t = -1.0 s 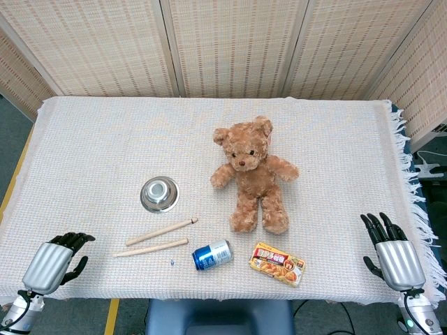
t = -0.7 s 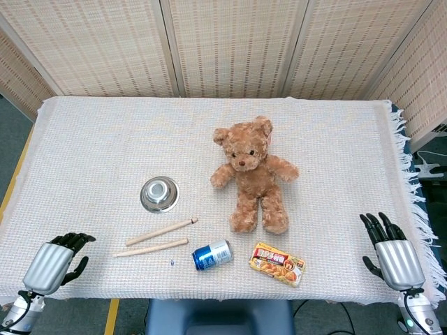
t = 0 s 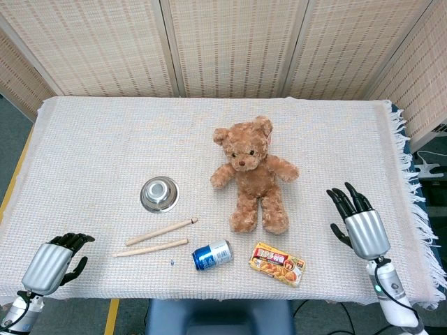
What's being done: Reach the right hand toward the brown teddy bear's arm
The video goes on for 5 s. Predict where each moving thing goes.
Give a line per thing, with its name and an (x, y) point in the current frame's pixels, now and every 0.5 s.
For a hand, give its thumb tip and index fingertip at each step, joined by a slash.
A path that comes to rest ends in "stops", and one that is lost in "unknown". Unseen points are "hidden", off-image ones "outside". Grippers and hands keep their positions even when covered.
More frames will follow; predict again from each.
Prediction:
right robot hand: (332, 225)/(328, 191) (310, 202)/(302, 176) (294, 200)/(285, 176) (291, 187)/(282, 166) (289, 179)/(283, 162) (287, 176)/(281, 161) (290, 173)/(285, 157) (290, 177)/(284, 161) stops

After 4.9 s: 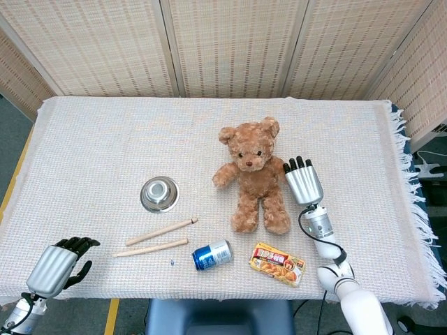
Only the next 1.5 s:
right robot hand: (291, 179)/(285, 164) (294, 172)/(288, 155) (294, 180)/(287, 156) (299, 197)/(293, 163)

